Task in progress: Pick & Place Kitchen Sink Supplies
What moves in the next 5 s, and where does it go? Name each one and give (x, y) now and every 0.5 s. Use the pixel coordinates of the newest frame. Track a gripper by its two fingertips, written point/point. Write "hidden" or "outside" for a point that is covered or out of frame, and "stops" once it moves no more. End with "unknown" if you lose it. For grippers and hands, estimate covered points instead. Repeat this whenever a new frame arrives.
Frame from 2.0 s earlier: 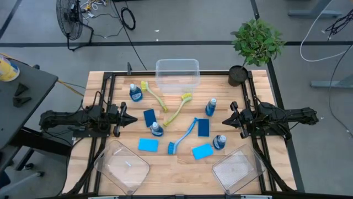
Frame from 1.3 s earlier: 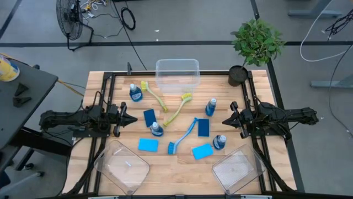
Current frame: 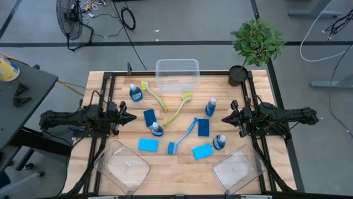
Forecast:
robot's left gripper: (137, 117)/(137, 117) (137, 115)/(137, 115) (135, 113)/(135, 113) (130, 109)/(130, 109) (129, 106)/(129, 106) (131, 101)/(131, 101) (133, 98)/(133, 98) (136, 100)/(136, 101) (136, 103)/(136, 103) (137, 103)/(137, 104) (150, 109)/(150, 109)
robot's right gripper: (222, 121)/(222, 120) (224, 117)/(224, 117) (226, 108)/(225, 108) (228, 104)/(228, 104) (233, 98)/(233, 98) (233, 94)/(232, 94) (228, 93)/(228, 93) (223, 94)/(223, 94) (222, 96)/(222, 96) (216, 110)/(216, 110) (215, 111)/(215, 110)

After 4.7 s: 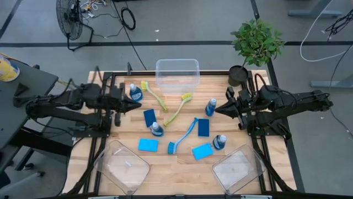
robot's left gripper: (143, 106)/(143, 106) (152, 112)/(152, 112) (139, 121)/(139, 122) (137, 121)/(137, 124) (141, 120)/(142, 129) (148, 121)/(147, 130) (149, 121)/(148, 131) (153, 124)/(152, 133) (158, 126)/(157, 135) (159, 127)/(158, 133) (163, 126)/(162, 131)

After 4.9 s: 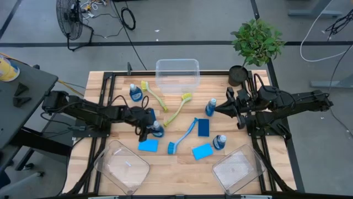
blue dish soap bottle: (157, 129) (169, 123) (172, 113) (180, 114) (183, 116) (184, 116) (184, 116) (184, 116) (184, 116) (184, 117) (188, 117)
robot's left gripper: (161, 127)/(160, 132) (171, 119)/(170, 125) (173, 110)/(172, 116) (182, 112)/(182, 118) (187, 114)/(187, 120) (187, 113)/(187, 119) (187, 114)/(187, 120) (186, 114)/(186, 120) (186, 114)/(186, 120) (186, 114)/(186, 121) (185, 111)/(185, 123)
robot's right gripper: (214, 110)/(214, 109) (214, 109)/(214, 109) (216, 99)/(216, 99) (203, 105)/(203, 98) (196, 114)/(196, 103) (191, 116)/(191, 106) (188, 117)/(188, 107) (184, 118)/(184, 108) (184, 118)/(184, 109) (184, 116)/(184, 111) (189, 116)/(189, 111)

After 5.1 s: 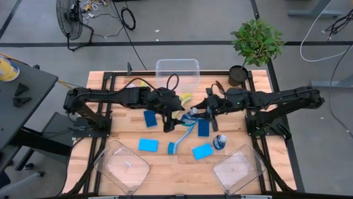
blue dish soap bottle: (189, 117) (211, 134) (230, 149) (240, 160) (241, 165) (243, 168) (248, 164) (251, 162) (248, 166) (246, 170) (247, 170)
robot's left gripper: (184, 110)/(184, 123) (180, 102)/(180, 115) (182, 100)/(183, 113) stops
robot's right gripper: (192, 115)/(192, 110) (213, 126)/(211, 120) (238, 150)/(233, 146) (244, 159)/(239, 155) (242, 174)/(237, 169) (246, 174)/(242, 170) (249, 170)/(245, 165) (254, 167)/(249, 162) (251, 173)/(247, 168) stops

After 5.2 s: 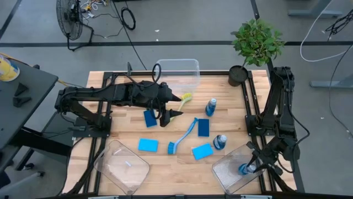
robot's right gripper: (254, 173)/(249, 169) (254, 173)/(249, 167) (257, 175)/(250, 169) (261, 178)/(251, 169) (261, 178)/(250, 169) (263, 179)/(251, 170) (256, 174)/(246, 164) (243, 161)/(236, 149) (233, 151)/(228, 139) (227, 145)/(224, 134) (224, 144)/(221, 133)

